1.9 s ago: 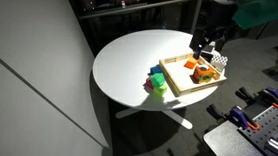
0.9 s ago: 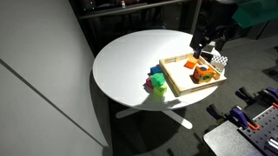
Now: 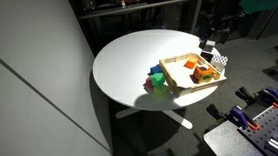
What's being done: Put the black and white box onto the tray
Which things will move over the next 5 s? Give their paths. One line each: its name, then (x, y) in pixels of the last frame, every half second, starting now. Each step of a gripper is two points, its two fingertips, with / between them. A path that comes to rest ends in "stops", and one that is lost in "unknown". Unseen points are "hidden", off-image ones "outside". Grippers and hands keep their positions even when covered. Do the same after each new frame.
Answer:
black robot gripper: (201, 48)/(222, 43) (208, 47)/(229, 43) (220, 48)/(238, 43) (231, 44)/(248, 40) (234, 43)/(251, 40) (236, 43)/(254, 39) (235, 44)/(252, 41) (233, 46)/(250, 43) (230, 49)/(246, 46) (227, 56)/(242, 53) (224, 58)/(239, 55)

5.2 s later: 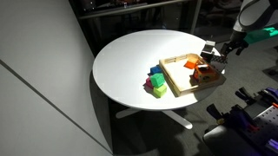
black and white patterned box: (219, 63) (219, 63) (219, 63) (219, 63) (220, 64) (220, 64) (219, 60) (212, 51) (208, 50) (199, 55) (190, 64)
black robot gripper: (223, 58)/(238, 55) (218, 59)/(233, 55) (214, 60)/(230, 57) (214, 61)/(230, 58) (217, 61)/(228, 60) (218, 59)/(226, 59) (217, 54)/(224, 54) (210, 45)/(217, 45) (206, 44)/(213, 44) (203, 46)/(212, 45) (202, 47)/(216, 44)

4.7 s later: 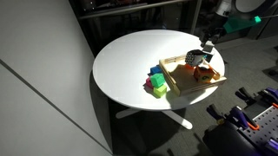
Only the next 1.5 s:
black and white patterned box: (195, 58) (187, 67) stops
black robot gripper: (202, 47)/(212, 45) (202, 47)/(218, 43) (211, 47)/(227, 42) (219, 46)/(237, 42)

